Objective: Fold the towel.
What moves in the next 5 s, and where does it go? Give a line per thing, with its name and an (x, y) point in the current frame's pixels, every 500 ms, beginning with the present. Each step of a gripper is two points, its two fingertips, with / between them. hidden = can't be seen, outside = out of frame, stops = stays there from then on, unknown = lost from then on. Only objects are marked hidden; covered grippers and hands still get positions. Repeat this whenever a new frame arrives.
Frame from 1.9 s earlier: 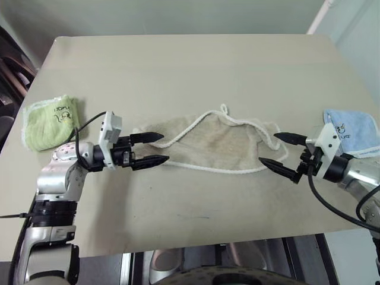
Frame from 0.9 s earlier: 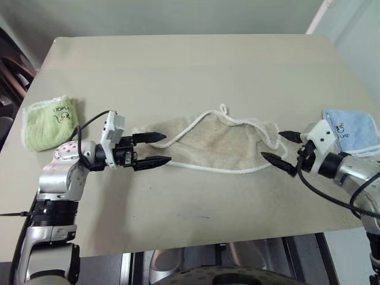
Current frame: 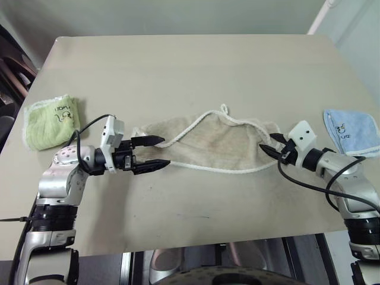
beige towel: (214, 142) (214, 142) (215, 141) (214, 141) (215, 141) (219, 139) (220, 139) (221, 138) (220, 115) (216, 87) (218, 25)
left gripper: (165, 140)/(171, 162) (164, 138)/(170, 160) (153, 129)/(160, 150) (152, 128)/(160, 150) (157, 132)/(164, 154) (161, 133)/(168, 156) (163, 134)/(168, 148) (165, 135)/(166, 138) (151, 88)/(153, 90) (132, 37)/(135, 39) (122, 0)/(125, 0)
right gripper: (269, 135)/(259, 144) (268, 137)/(266, 138) (280, 118)/(277, 121) (276, 118)/(273, 121) (279, 119)/(276, 121) (289, 105)/(287, 108) (293, 102)/(291, 105) (295, 102)/(292, 105) (306, 87)/(303, 90) (311, 68)/(308, 71) (331, 0)/(328, 0)

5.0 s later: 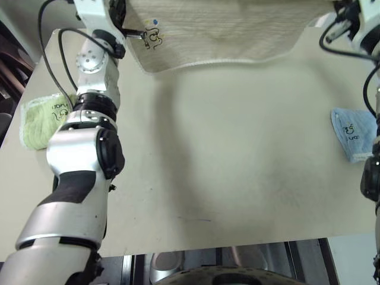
beige towel: (218, 25) (229, 97) (220, 127) (213, 153) (207, 146) (202, 141) (205, 140) stops
left gripper: (122, 0)/(125, 0) (146, 85)/(148, 87) (138, 128)/(140, 130) (131, 163)/(132, 164) (131, 133)/(132, 135) (126, 129)/(127, 131) (121, 126)/(128, 130) (115, 121)/(130, 128) (135, 112)/(149, 122) (174, 115)/(187, 133) (195, 117)/(207, 139)
right gripper: (331, 0)/(328, 0) (323, 98)/(321, 101) (316, 140)/(314, 143) (309, 178)/(306, 180) (300, 147)/(297, 151) (282, 125)/(280, 128) (280, 118)/(275, 124) (291, 105)/(274, 120) (307, 116)/(292, 121) (292, 148)/(288, 146) (285, 154)/(283, 142)

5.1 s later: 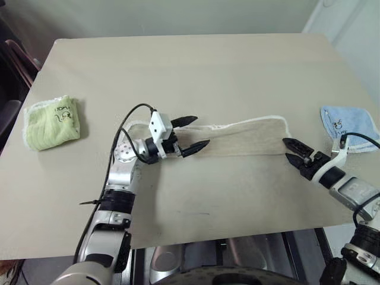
beige towel: (206, 140) (206, 140) (217, 142) (245, 149) (260, 152) (249, 149) (229, 147) (227, 148) stops
left gripper: (198, 118)/(210, 140) (199, 119)/(211, 142) (197, 114)/(210, 135) (196, 107)/(211, 127) (195, 103)/(211, 122) stops
right gripper: (285, 154)/(282, 139) (279, 154)/(275, 135) (293, 157)/(290, 151) (321, 167)/(319, 163) (334, 162)/(332, 158) (300, 152)/(299, 149) (254, 159)/(252, 158) (250, 160)/(246, 162) (257, 152)/(247, 159) (270, 148)/(268, 149) (249, 140)/(248, 142)

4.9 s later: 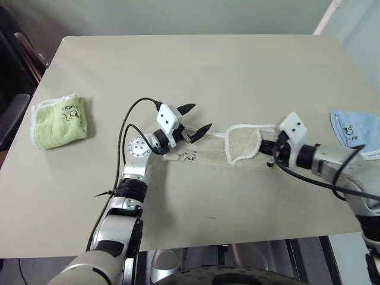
left gripper: (196, 105)/(213, 123) (199, 104)/(216, 123) (218, 109)/(229, 122) (236, 115)/(242, 121) (254, 125)/(254, 126) (249, 144)/(249, 146) (229, 142)/(233, 144) (197, 131)/(209, 133) (166, 128)/(182, 126) (164, 140)/(176, 131) (161, 152)/(171, 137)
right gripper: (252, 143)/(251, 145) (240, 128)/(239, 129) (250, 123)/(249, 124) (261, 118)/(260, 120) (267, 112)/(266, 113) (263, 124)/(261, 126) (257, 126)/(252, 132) (249, 123)/(238, 137) (242, 119)/(226, 139) (240, 119)/(223, 138) (237, 119)/(220, 137)

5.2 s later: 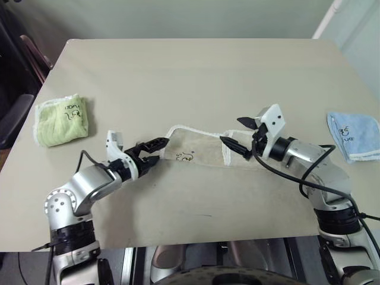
beige towel: (221, 148) (219, 148) (217, 148) (216, 148) (218, 146) (237, 144) (250, 149) (253, 155) stops
left gripper: (160, 157)/(169, 139) (166, 158)/(176, 137) (166, 157)/(176, 135) (166, 147)/(169, 143) (168, 137)/(170, 134) (212, 125)/(214, 124) (257, 140)/(258, 139) (278, 161)/(280, 161) (279, 151)/(286, 154) (249, 118)/(264, 129) (248, 145)/(249, 147)
right gripper: (236, 119)/(219, 137) (239, 118)/(221, 136) (241, 118)/(223, 135) (243, 118)/(225, 135) (248, 116)/(229, 134) (273, 115)/(252, 131) (319, 107)/(292, 120) (321, 114)/(293, 126) (317, 114)/(290, 126) (291, 121)/(272, 130) (264, 130)/(262, 131)

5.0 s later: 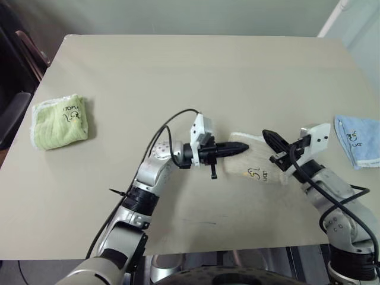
beige towel: (254, 157) (254, 157) (253, 158) (254, 160) (253, 160) (249, 157) (245, 157) (283, 135) (330, 106) (372, 105) (373, 127)
left gripper: (248, 145)/(249, 147) (254, 162)/(255, 164) (248, 159)/(250, 164) (238, 135)/(247, 155) (212, 132)/(224, 154) (207, 134)/(221, 155) (205, 132)/(219, 153) (210, 131)/(224, 151) (217, 131)/(231, 150) (221, 132)/(236, 152) (221, 134)/(236, 154)
right gripper: (264, 130)/(262, 131) (255, 136)/(254, 137) (260, 131)/(256, 133) (285, 124)/(273, 128) (283, 154)/(281, 152) (272, 160)/(269, 158) (261, 162)/(259, 160) (295, 142)/(294, 140) (339, 115)/(338, 113) outside outside

